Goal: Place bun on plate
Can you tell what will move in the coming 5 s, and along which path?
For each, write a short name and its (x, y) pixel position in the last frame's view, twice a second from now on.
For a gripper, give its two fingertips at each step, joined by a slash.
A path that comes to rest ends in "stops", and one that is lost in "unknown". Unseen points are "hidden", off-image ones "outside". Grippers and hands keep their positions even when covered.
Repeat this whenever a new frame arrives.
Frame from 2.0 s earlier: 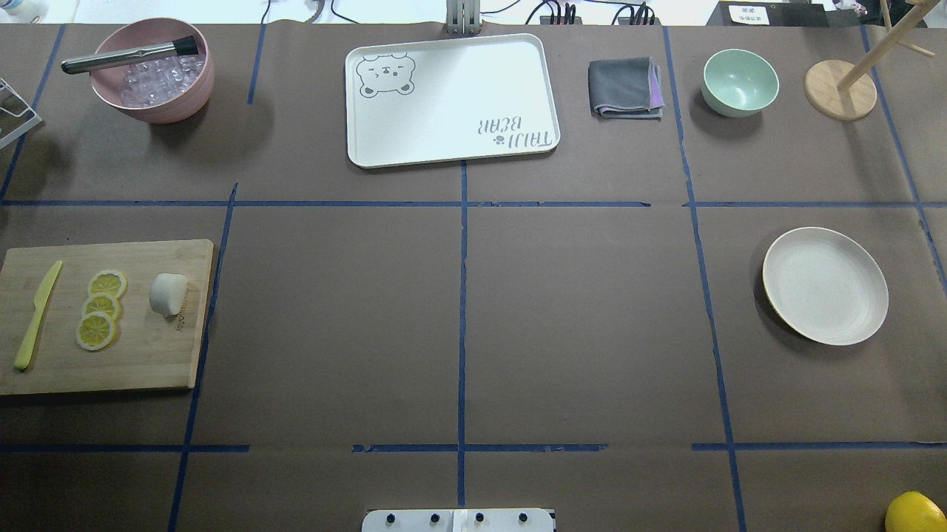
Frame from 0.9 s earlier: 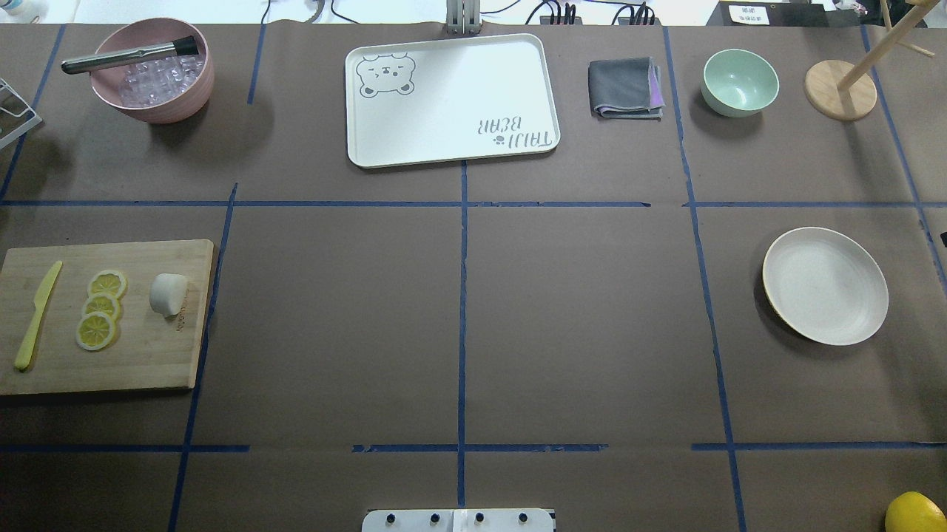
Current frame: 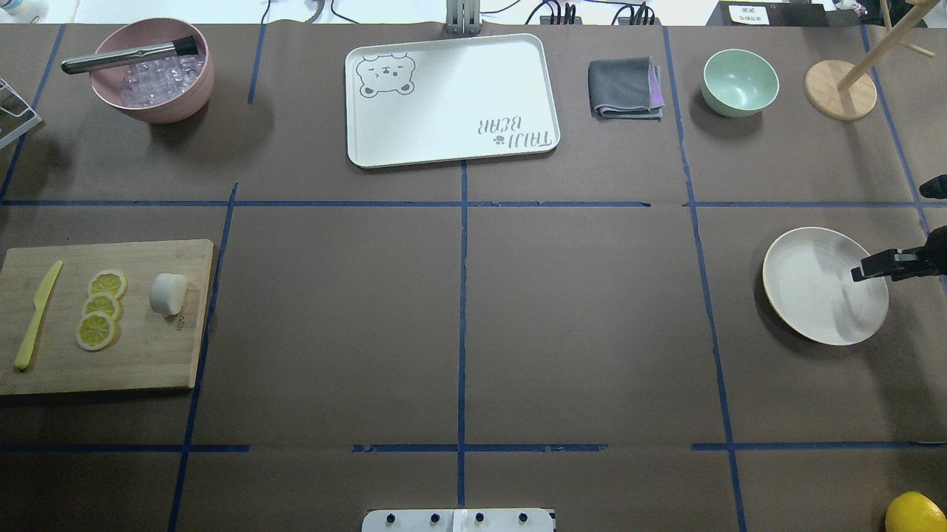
round white plate: (826, 285) (816, 284) (762, 265) (647, 227) (523, 236) (465, 276) (458, 286) stops
robot's right gripper: (852, 276)/(888, 275) (863, 286)/(872, 286) (809, 253)/(811, 253) (701, 216)/(703, 216) (576, 231)/(578, 231) (520, 274)/(522, 274) (505, 282)/(529, 283) (583, 203)/(640, 205) (773, 116)/(833, 100) outside outside

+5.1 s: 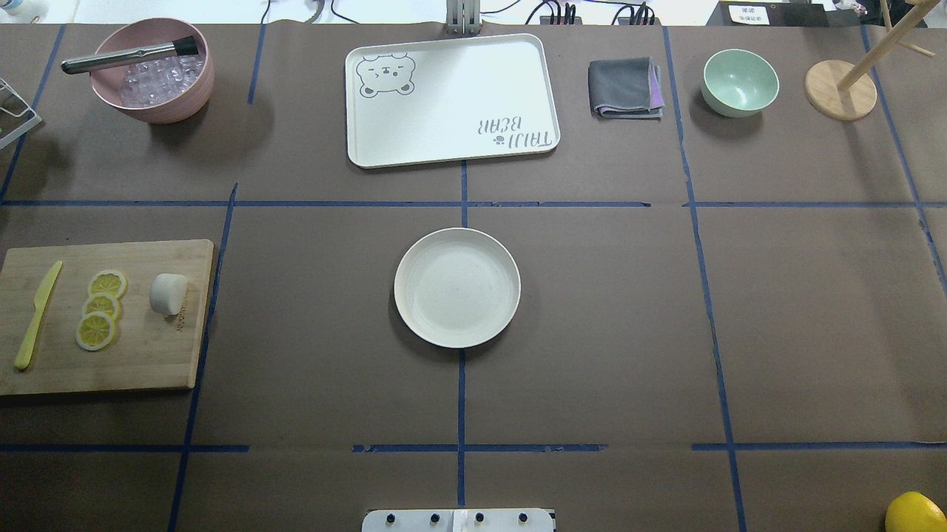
white bun: (169, 294) (169, 294) (169, 294) (168, 294) (175, 292) (244, 277) (368, 276) (441, 285) (445, 293) stops
robot's left gripper: outside (9, 223)/(61, 231) (115, 268)/(167, 274) (140, 290)/(191, 295) (162, 293)/(182, 295) (234, 264)/(248, 264) (373, 274)/(388, 272) (435, 290)/(454, 287) (427, 297)/(476, 291) (353, 278)/(410, 278) (113, 219)/(177, 239)

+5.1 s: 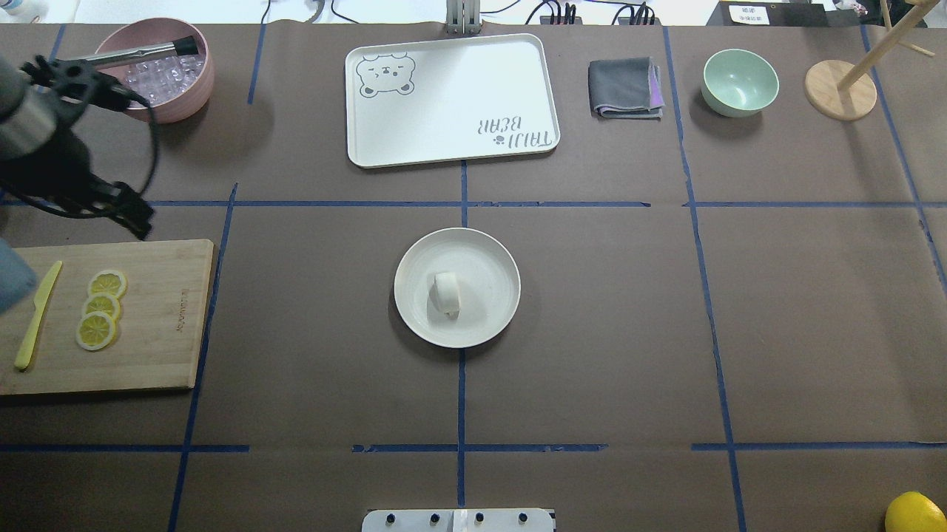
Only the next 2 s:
robot's left gripper: (84, 212)/(147, 233) outside outside outside outside

